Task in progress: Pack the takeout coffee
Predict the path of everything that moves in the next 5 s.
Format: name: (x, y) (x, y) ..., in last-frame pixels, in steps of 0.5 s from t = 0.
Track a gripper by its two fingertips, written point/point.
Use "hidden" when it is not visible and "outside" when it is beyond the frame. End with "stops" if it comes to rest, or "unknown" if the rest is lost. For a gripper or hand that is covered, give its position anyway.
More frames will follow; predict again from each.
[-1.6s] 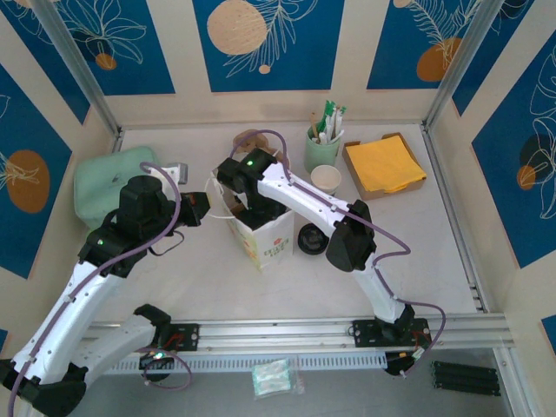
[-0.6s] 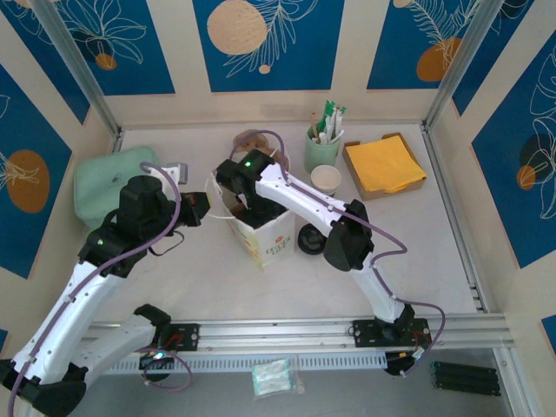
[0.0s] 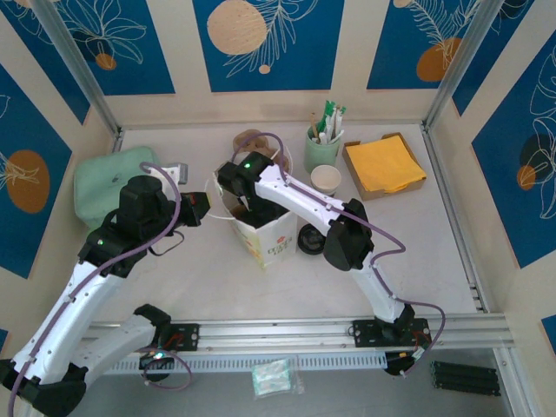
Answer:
robot's right gripper: (265, 236)/(280, 225) (266, 239)/(282, 227) (265, 239)/(282, 226) (263, 240)/(284, 224) (258, 236)/(282, 219) (254, 232)/(279, 214) (252, 228)/(277, 210) (249, 223)/(274, 206) (248, 217)/(274, 200) (247, 210)/(274, 195) (245, 208)/(272, 193)

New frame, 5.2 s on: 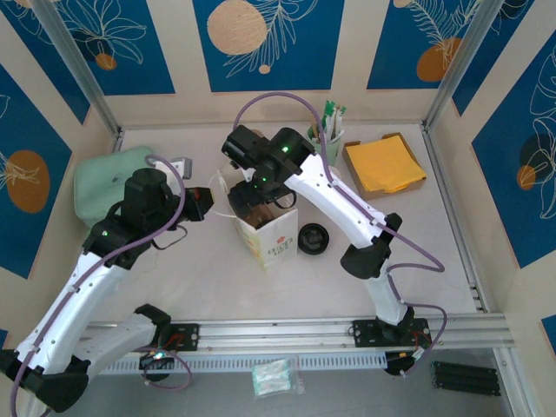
robot's left gripper: (211, 192)/(212, 192) (210, 187)/(214, 187) (204, 178)/(217, 177) (204, 158)/(225, 156) (223, 142)/(252, 140) (274, 131)/(305, 135) (283, 135)/(313, 140) stops
robot's right gripper: (245, 208)/(272, 193) (244, 209)/(271, 193) (251, 205)/(280, 189) (276, 178)/(305, 173) (319, 138)/(342, 147) (333, 132)/(349, 141) (324, 122)/(338, 127) (326, 125)/(337, 127) (328, 128)/(334, 129) (331, 128)/(331, 128) (335, 119)/(335, 120)

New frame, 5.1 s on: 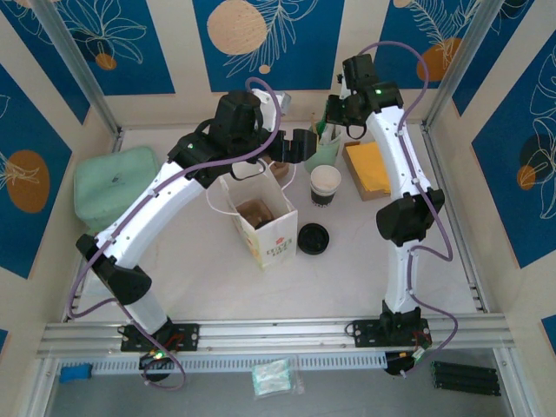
white wrapped straw: (329, 129) (331, 125) (333, 120) (335, 113) (350, 102) (317, 108) (290, 125) (272, 155) (260, 194) (256, 212) (254, 222)
robot's left gripper: (285, 136)/(316, 142) (285, 136)/(316, 142) (286, 136)/(316, 142) (286, 137)/(317, 143) (281, 135)/(312, 141) (256, 143)/(289, 149) (217, 156)/(253, 158) (203, 159)/(240, 159) stops
robot's right gripper: (335, 117)/(335, 117) (337, 106)/(337, 106) (346, 92)/(346, 92) (350, 87)/(350, 87) (360, 79)/(360, 79) (332, 90)/(333, 90) (301, 107)/(301, 107) (278, 131)/(279, 131) (266, 173)/(266, 172) (261, 203)/(262, 203) (259, 217)/(259, 217)

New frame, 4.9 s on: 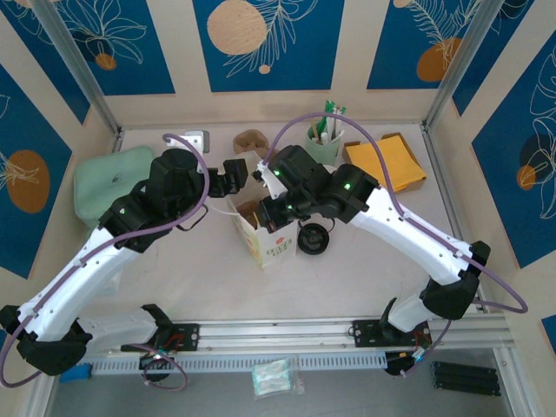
robot's left gripper: (204, 163)/(240, 162) (207, 163)/(243, 163) (211, 164)/(246, 164) (228, 160)/(262, 161) (269, 155)/(303, 161) (313, 155)/(346, 166) (343, 157)/(375, 170) (344, 157)/(376, 171) (345, 155)/(377, 168) stops
robot's right gripper: (260, 217)/(260, 217) (255, 220)/(261, 217) (255, 212)/(267, 207) (276, 190)/(294, 185) (316, 177)/(334, 178) (377, 166)/(390, 179) (401, 175)/(407, 191) (398, 186)/(401, 199) (399, 179)/(402, 190) (393, 181)/(397, 191) (396, 184)/(399, 194)

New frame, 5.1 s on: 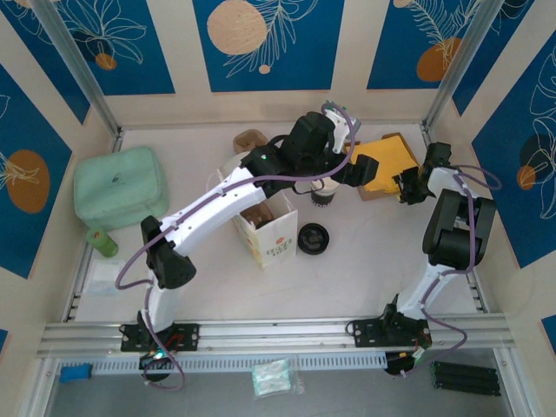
robot's right gripper: (395, 185)/(399, 195) (393, 183)/(396, 191) (393, 186)/(396, 193) (395, 185)/(398, 194) (393, 188)/(393, 188) (383, 192)/(383, 192) (388, 186)/(390, 193) (387, 191)/(390, 200) (373, 177)/(378, 191) (380, 178)/(384, 192) (383, 181)/(387, 194)

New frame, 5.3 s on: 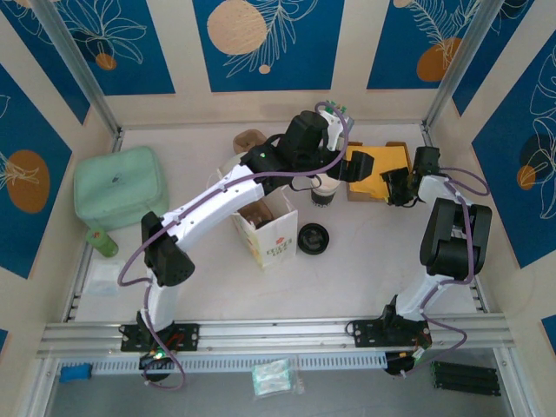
yellow napkin: (379, 169) (379, 169) (379, 169) (379, 169) (379, 169) (379, 169) (380, 165) (368, 155) (348, 140) (313, 134) (281, 137)
robot's left gripper: (341, 155)/(370, 163) (341, 155)/(370, 163) (341, 155)/(370, 163) (341, 155)/(370, 163) (341, 154)/(370, 163) (341, 154)/(369, 163) (337, 155)/(367, 163) (322, 139)/(353, 148) (268, 120)/(301, 124) (236, 129)/(269, 131) (216, 160)/(247, 161)
robot's right gripper: (383, 182)/(387, 195) (382, 183)/(386, 196) (381, 185)/(385, 198) (381, 186)/(384, 198) (381, 186)/(384, 195) (382, 188)/(382, 189) (396, 155)/(396, 155) (399, 136)/(399, 137) (378, 120)/(378, 120) (317, 113)/(318, 113) (262, 110)/(262, 110)

